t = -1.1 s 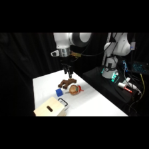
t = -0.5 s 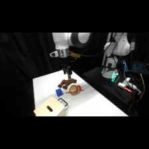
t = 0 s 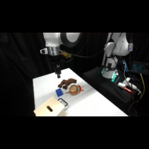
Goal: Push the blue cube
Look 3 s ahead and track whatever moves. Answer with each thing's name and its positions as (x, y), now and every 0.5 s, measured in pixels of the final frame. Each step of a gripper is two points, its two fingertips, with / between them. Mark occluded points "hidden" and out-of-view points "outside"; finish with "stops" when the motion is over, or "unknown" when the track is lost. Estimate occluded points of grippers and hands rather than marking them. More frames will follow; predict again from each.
gripper: (57, 73)/(59, 78) (53, 76)/(53, 77) (55, 80)/(55, 81) (58, 86)/(58, 86) (60, 90)/(60, 91) (59, 91)/(59, 91) (59, 85)/(59, 85)

